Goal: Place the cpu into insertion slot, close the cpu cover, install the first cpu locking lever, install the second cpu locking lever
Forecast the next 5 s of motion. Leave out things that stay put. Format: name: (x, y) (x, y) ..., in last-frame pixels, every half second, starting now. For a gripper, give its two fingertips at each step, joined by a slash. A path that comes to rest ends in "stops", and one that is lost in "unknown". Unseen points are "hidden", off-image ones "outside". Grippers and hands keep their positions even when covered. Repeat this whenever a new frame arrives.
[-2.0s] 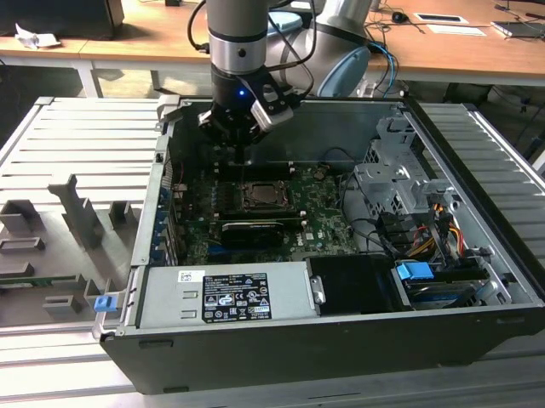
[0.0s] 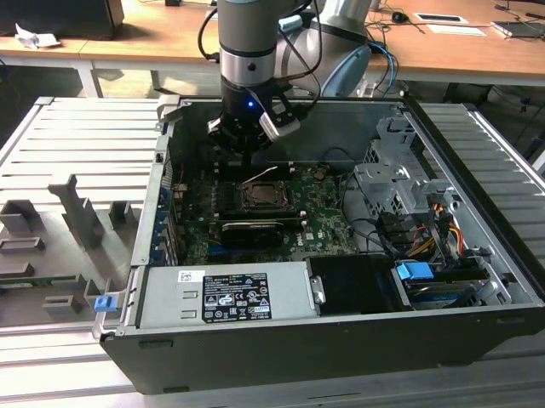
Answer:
gripper: (246, 169)/(245, 169) (246, 170)/(245, 170) (246, 171)/(245, 171) (246, 171)/(245, 171) (247, 171)/(247, 171) (251, 172)/(251, 173) (252, 173)/(252, 173) (253, 174)/(252, 174) (253, 174)/(253, 174) (260, 173)/(260, 173) (265, 173)/(264, 173)

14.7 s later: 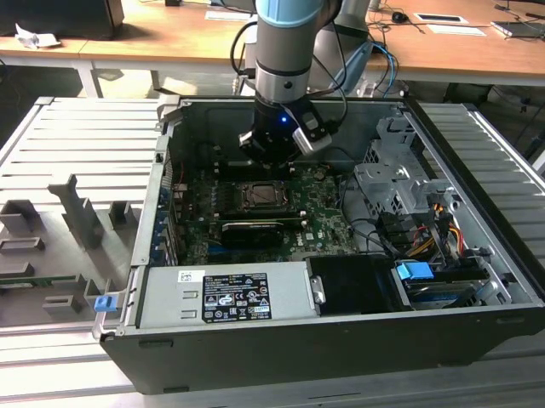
gripper: (272, 179)/(272, 179) (272, 180)/(272, 180) (273, 181)/(272, 181) (273, 182)/(272, 182) (273, 182)/(273, 182) (273, 181)/(273, 182) (274, 185)/(273, 185) (274, 184)/(274, 184) (275, 192)/(275, 192) (276, 201)/(276, 201) (270, 203)/(269, 203)

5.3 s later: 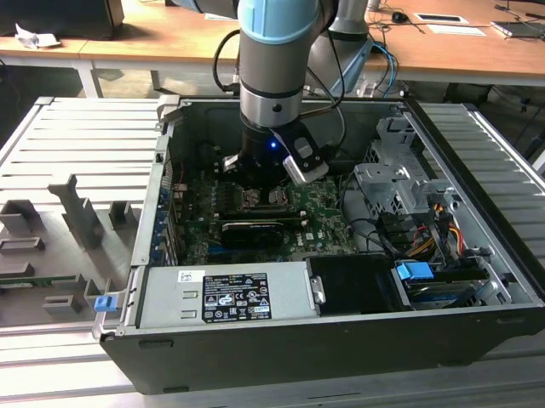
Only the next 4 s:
gripper: (263, 204)/(262, 204) (257, 208)/(257, 208) (251, 207)/(251, 207) (247, 208)/(246, 208) (244, 209)/(244, 209) stops

